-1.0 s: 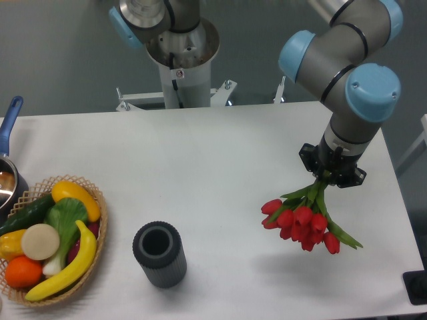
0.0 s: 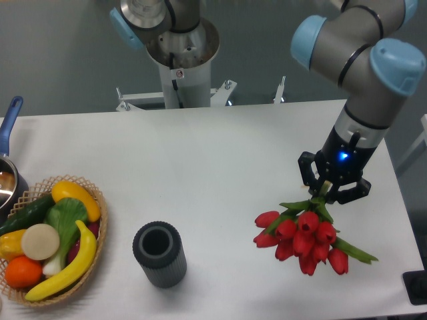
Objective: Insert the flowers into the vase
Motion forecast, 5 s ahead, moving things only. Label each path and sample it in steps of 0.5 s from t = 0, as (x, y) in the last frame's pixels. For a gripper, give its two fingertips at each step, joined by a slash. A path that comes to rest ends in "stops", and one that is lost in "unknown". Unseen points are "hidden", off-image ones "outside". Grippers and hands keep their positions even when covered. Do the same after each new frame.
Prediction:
red tulip bouquet: (308, 235) (268, 246) (193, 246) (142, 241) (132, 231) (135, 227) (137, 228) (137, 229) (137, 233) (143, 239) (154, 243)
gripper: (317, 207)/(316, 206) (281, 240)/(276, 237) (184, 251)/(180, 247) (143, 250)/(139, 245) (129, 249)/(127, 245) (131, 245)/(129, 240) (136, 245)/(132, 240) (137, 246)/(133, 239) (140, 248)/(134, 238) (151, 257)/(133, 226) (156, 256)/(133, 218)

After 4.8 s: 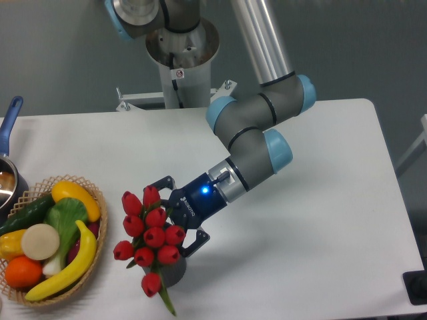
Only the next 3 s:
red tulip bouquet: (152, 243) (157, 243) (161, 241) stops
gripper: (156, 257)/(133, 219) (162, 254)/(139, 216) (174, 245)/(149, 208) (193, 239)/(165, 204) (254, 228)/(219, 199) (300, 210)/(260, 191) (334, 179)/(293, 167)

